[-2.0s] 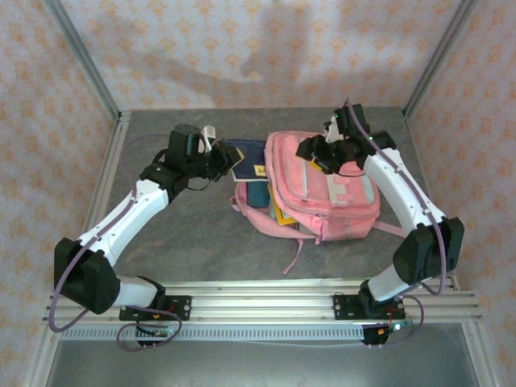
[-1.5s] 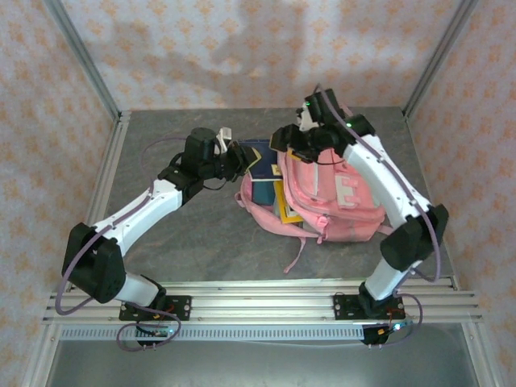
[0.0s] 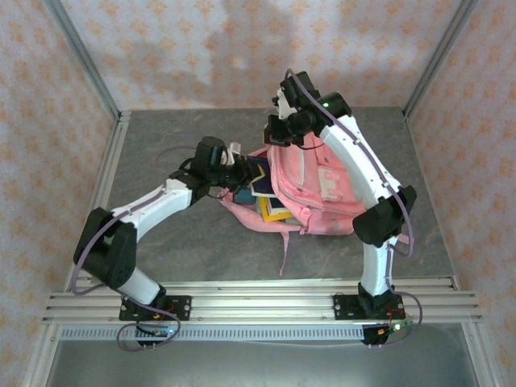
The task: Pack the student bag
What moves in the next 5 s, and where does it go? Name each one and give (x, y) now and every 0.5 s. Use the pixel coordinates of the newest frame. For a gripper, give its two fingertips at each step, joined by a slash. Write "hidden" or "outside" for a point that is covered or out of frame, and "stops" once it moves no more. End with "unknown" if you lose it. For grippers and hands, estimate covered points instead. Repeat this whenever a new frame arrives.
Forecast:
pink backpack: (300, 186) (294, 181) (292, 183) (289, 187) (289, 187) (291, 183) (291, 179) (288, 178) stops
navy blue book: (273, 177) (285, 187) (284, 189) hidden hidden hidden hidden hidden hidden hidden hidden
robot's left gripper: (263, 176)/(264, 174) (289, 182)/(297, 175) (233, 178)/(246, 170) (224, 201)/(236, 197) (244, 225)/(248, 226) (237, 194)/(242, 194) (243, 208)/(248, 208) (254, 219)/(267, 222) (263, 221)/(275, 225) (264, 218)/(269, 219) (264, 218)/(265, 218)
robot's right gripper: (266, 141)/(266, 141) (261, 136)/(261, 136) (265, 134)/(268, 135) (269, 132)/(282, 136) (309, 189)/(318, 193) (290, 177)/(301, 182) (288, 173)/(288, 174) (285, 168)/(285, 168) stops

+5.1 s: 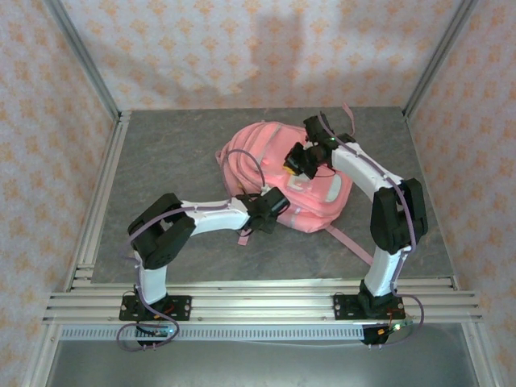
pink backpack: (287, 176) (290, 176) (292, 177) (291, 171) (290, 168) (290, 168) (291, 167) (293, 165) (282, 166) stops
robot's left gripper: (262, 217)/(262, 217) (250, 210)/(250, 210) (261, 214)/(261, 214) (285, 222)/(285, 222) (300, 216)/(300, 216) (299, 215)/(300, 215) (285, 212)/(285, 212) (259, 209)/(259, 209) (263, 218)/(263, 218) (273, 223)/(273, 223) (276, 221)/(276, 221)
robot's right gripper: (287, 168)/(287, 168) (286, 165)/(297, 171) (305, 204)/(316, 211) (321, 212)/(333, 218) (326, 192)/(336, 205) (318, 203)/(318, 203) (318, 202)/(319, 202) (329, 196)/(329, 196) (322, 182)/(329, 192) (307, 195)/(317, 211) (291, 194)/(296, 205)

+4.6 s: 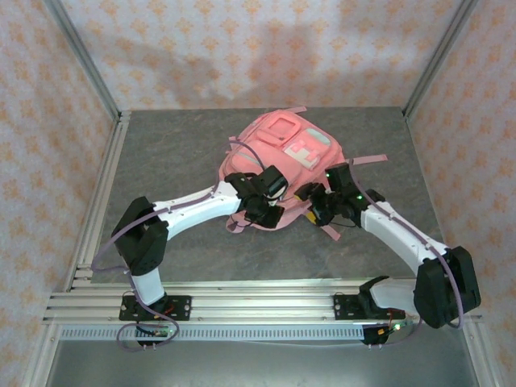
pink backpack: (279, 168) (280, 168) (280, 168) (281, 168) (281, 168) (285, 170) (285, 172) (285, 173) (285, 173) (255, 176) (246, 178)
robot's left gripper: (273, 223)/(273, 223) (276, 221)/(276, 221) (275, 221)/(275, 221) (266, 221)/(266, 221) (267, 221)/(267, 221) (294, 225)/(294, 225) (290, 227)/(290, 227) (270, 223)/(270, 223) (255, 228)/(255, 228) (275, 237)/(275, 237) (280, 234)/(280, 234)
robot's right gripper: (297, 197)/(308, 213) (290, 196)/(295, 207) (293, 200)/(293, 200) (295, 201)/(295, 201) (294, 196)/(308, 209) (303, 204)/(311, 216) (311, 211)/(311, 211) (313, 209)/(313, 209) (316, 210)/(316, 210) (306, 188)/(310, 192) (305, 191)/(315, 201)

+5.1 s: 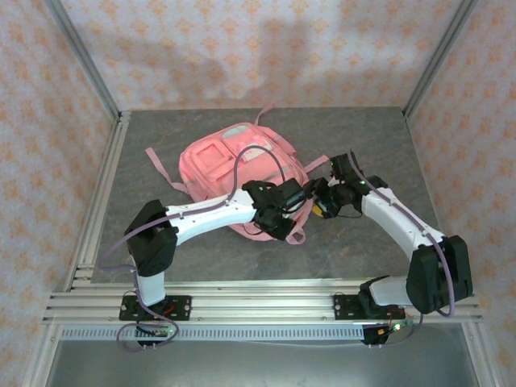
robot's left gripper: (281, 232)/(281, 232) (281, 232)/(281, 232) (274, 232)/(274, 232) (262, 231)/(263, 231) (257, 235)/(257, 236) (262, 236)/(262, 236) (266, 236)/(266, 236) (256, 236)/(256, 236) (243, 237)/(243, 237) (226, 233)/(226, 233) (210, 224)/(210, 224)
robot's right gripper: (302, 195)/(313, 207) (291, 205)/(293, 207) (298, 207)/(298, 207) (300, 205)/(300, 205) (300, 198)/(306, 205) (296, 205)/(306, 218) (282, 212)/(284, 215) (284, 214)/(284, 214) (289, 212)/(289, 212) (292, 212)/(292, 212) (282, 221)/(282, 221)

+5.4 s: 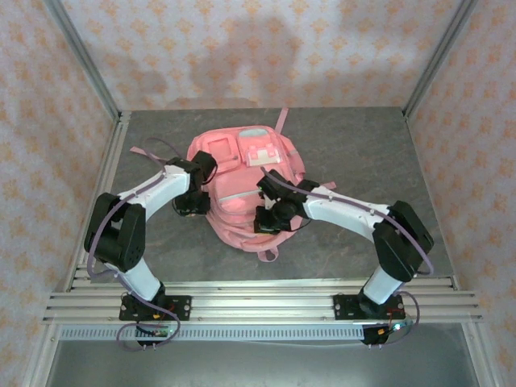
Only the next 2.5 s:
robot's left gripper: (190, 213)/(199, 213) (176, 209)/(195, 207) (155, 187)/(186, 180) (139, 188)/(169, 183) (147, 184)/(174, 178) (158, 183)/(186, 181)
robot's right gripper: (257, 232)/(259, 232) (235, 235)/(249, 234) (259, 182)/(289, 176) (280, 149)/(312, 140) (320, 159)/(350, 156) (349, 180)/(376, 186)

